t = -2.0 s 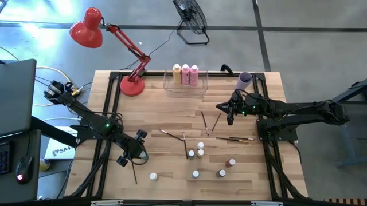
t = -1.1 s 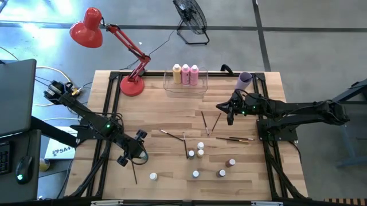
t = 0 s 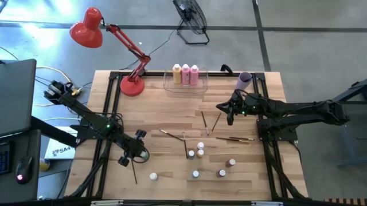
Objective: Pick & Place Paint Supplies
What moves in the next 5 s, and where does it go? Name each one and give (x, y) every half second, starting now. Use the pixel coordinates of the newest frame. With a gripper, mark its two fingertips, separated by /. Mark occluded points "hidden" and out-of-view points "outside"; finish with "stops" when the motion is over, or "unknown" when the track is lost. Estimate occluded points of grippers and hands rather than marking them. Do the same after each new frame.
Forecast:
teal paint bottle with white cap: (145, 155) (149, 146) (153, 137) (159, 113) (166, 90) (171, 78) hidden hidden hidden hidden hidden
robot's left gripper: (145, 153)/(143, 157) (148, 149)/(146, 154) (154, 134)/(153, 139) (159, 107)/(161, 113) (165, 82)/(167, 87) (168, 72)/(170, 76) (171, 76)/(174, 79) (170, 77)/(172, 80) stops

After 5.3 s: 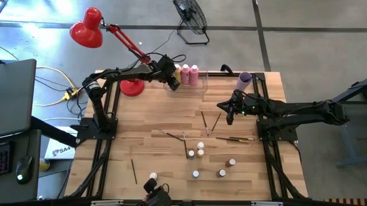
robot's left gripper: (172, 78)/(175, 81) (172, 79)/(175, 82) (172, 78)/(175, 82) (171, 77)/(177, 83) (171, 77)/(177, 83) (171, 77)/(177, 83) (171, 75)/(176, 81) (171, 72)/(177, 79) (176, 80)/(179, 89) (172, 93)/(174, 104) (157, 100)/(156, 113)

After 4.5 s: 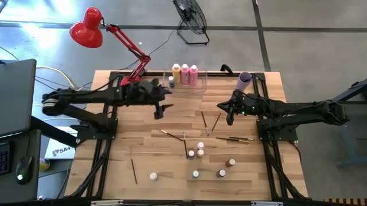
robot's left gripper: (172, 93)/(174, 104) (157, 100)/(156, 113) (149, 102)/(148, 114) (149, 103)/(149, 114) (149, 103)/(149, 114) (150, 104)/(149, 115) (150, 109)/(149, 113) stops

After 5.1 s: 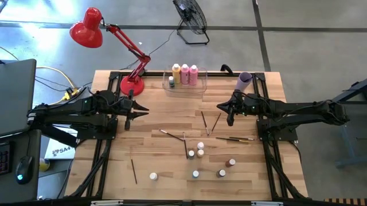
robot's left gripper: (149, 110)/(149, 113) (148, 119)/(147, 122) (148, 128)/(143, 134) (147, 141)/(137, 147) (146, 154)/(136, 159) (156, 145)/(150, 153) (154, 156)/(147, 164) (150, 157)/(147, 167) (151, 168)/(146, 177) (152, 168)/(147, 178) (156, 170)/(150, 180)

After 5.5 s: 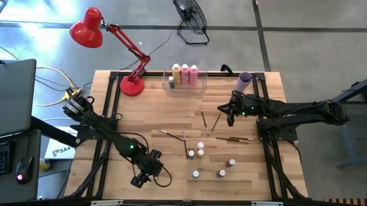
beige paint bottle with white cap: (154, 177) (154, 177) (154, 177) (154, 177) (154, 177) (153, 178) (153, 178) (152, 176) (154, 160) (162, 132) (169, 104)
robot's left gripper: (156, 172)/(151, 181) (157, 174)/(152, 183) (158, 173)/(153, 182) (158, 172)/(152, 181) (157, 174)/(152, 182) (156, 175)/(153, 181) (156, 176)/(152, 181) (153, 174)/(151, 179) (156, 162)/(153, 166) (163, 130)/(163, 135) (170, 94)/(172, 99)

